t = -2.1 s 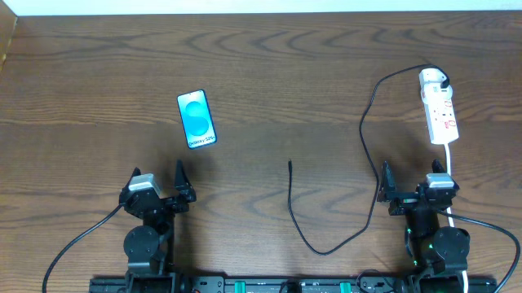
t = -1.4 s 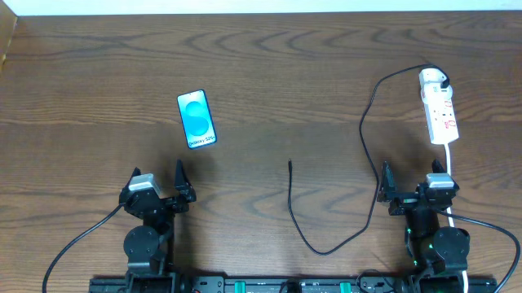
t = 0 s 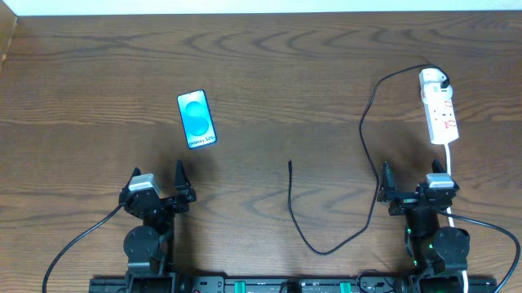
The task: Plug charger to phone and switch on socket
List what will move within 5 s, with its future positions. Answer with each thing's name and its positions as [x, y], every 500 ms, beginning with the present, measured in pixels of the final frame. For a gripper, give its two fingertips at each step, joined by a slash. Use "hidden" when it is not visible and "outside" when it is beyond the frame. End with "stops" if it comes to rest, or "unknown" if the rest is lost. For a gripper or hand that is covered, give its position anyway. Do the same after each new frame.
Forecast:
robot's left gripper: [141, 170]/[179, 162] [141, 170]/[179, 162] [141, 170]/[179, 162] [141, 170]/[179, 162] [141, 170]/[179, 162] [143, 169]/[181, 163] [142, 171]/[181, 166] [132, 143]/[176, 140] [138, 128]/[179, 126] [144, 132]/[184, 130] [144, 132]/[184, 130]

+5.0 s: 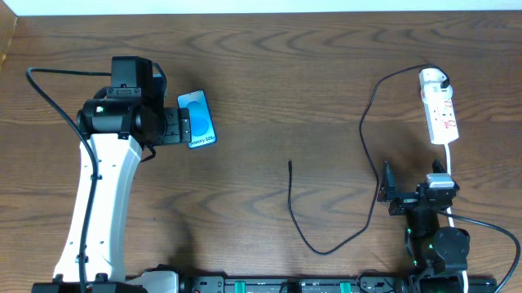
robot's left gripper: [144, 132]/[184, 130] [148, 133]/[180, 132] [151, 133]/[193, 131] [165, 129]/[203, 124] [164, 121]/[202, 114] [178, 119]/[213, 113] [178, 117]/[213, 110] stops

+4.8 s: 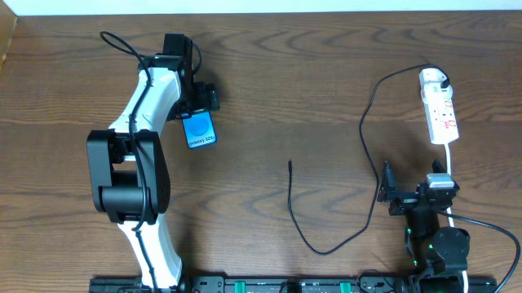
robot's left gripper: [176, 115]/[211, 108] [176, 115]/[211, 108] [177, 118]/[212, 111] [179, 122]/[213, 115] [180, 123]/[214, 116] stops

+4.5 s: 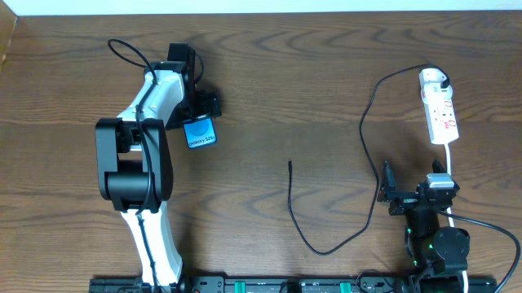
blue-screen smartphone: [197, 119] [197, 119] [197, 119] [196, 119] [195, 119] [195, 120] [195, 120] [195, 120] [195, 120] [194, 115] [202, 110]

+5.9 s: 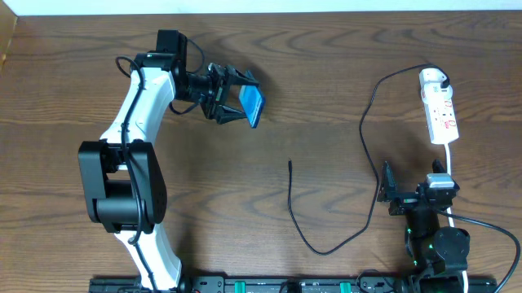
blue-screen smartphone: [250, 100] [258, 95] [259, 94] [259, 94] [259, 94] [259, 94] [259, 94] [259, 94] [258, 94] [255, 97] [249, 102]

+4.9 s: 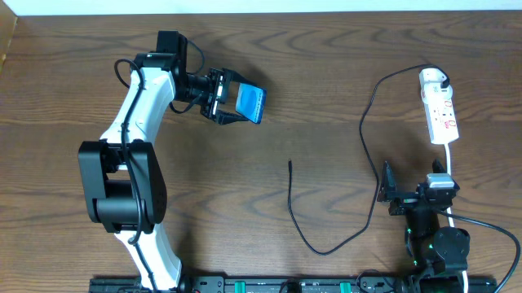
blue-screen smartphone: [250, 102] [249, 103] [252, 103] [252, 102] [249, 103] [248, 105] [244, 106] [248, 107] [257, 110] [265, 112] [267, 112]
robot's left gripper: [247, 115]/[254, 86] [248, 116]/[255, 88] [250, 116]/[258, 88] [250, 114]/[258, 87] [247, 115]/[256, 88] [249, 119]/[260, 93] [243, 119]/[253, 94] [245, 120]/[254, 94] [264, 126]/[275, 100] [267, 126]/[278, 100] [269, 126]/[280, 101]
robot's right gripper: [387, 164]/[432, 162] [387, 164]/[432, 162] [382, 161]/[429, 154] [375, 147]/[421, 135] [330, 119]/[355, 110] [297, 119]/[312, 121] [279, 121]/[296, 122] [270, 123]/[288, 126] [269, 123]/[292, 126] [272, 118]/[296, 122] [271, 118]/[295, 123]

